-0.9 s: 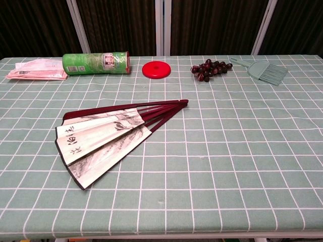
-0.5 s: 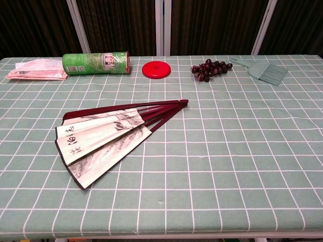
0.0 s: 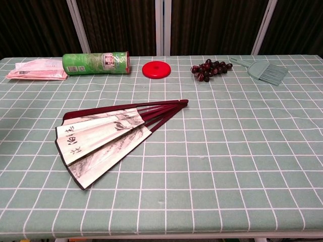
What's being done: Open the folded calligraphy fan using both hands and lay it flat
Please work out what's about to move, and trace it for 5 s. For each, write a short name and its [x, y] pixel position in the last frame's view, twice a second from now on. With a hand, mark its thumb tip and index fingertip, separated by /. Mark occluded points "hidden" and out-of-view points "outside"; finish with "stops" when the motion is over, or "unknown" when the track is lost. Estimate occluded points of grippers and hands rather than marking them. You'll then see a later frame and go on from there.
calligraphy folding fan: [109, 135] [109, 135] [109, 135] [109, 135] [108, 137] [97, 128] [85, 72] [94, 49] [105, 43] [105, 41] [125, 41]
left robot hand: outside [70, 91]/[85, 74] [104, 101]/[116, 88] [119, 108]/[130, 98] [122, 114]/[130, 105] [119, 101]/[121, 93] [105, 40]/[102, 29] outside outside outside [96, 3]/[91, 0]
right robot hand: outside outside outside outside outside outside [315, 76]/[315, 54] [245, 76]/[236, 64] [174, 69]/[165, 63] [145, 45]/[152, 41] [175, 25]/[179, 19]

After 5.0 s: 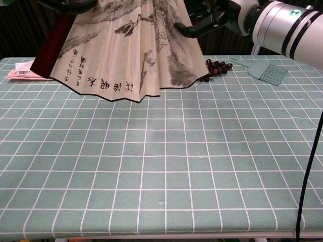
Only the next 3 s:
calligraphy folding fan: [125, 41] [145, 36] [151, 53] [168, 81] [184, 108] [186, 118] [186, 119]
left robot hand: [96, 3]/[91, 0] [81, 35]/[80, 19] [83, 60]/[84, 47] [88, 106]/[112, 72] [88, 133]/[125, 90] [64, 106]/[83, 68] outside
right robot hand: [175, 25]/[179, 19] [226, 2]/[231, 0] [235, 25]/[235, 14] [247, 65]/[232, 27] [266, 120]/[243, 68] [283, 128]/[256, 75] outside

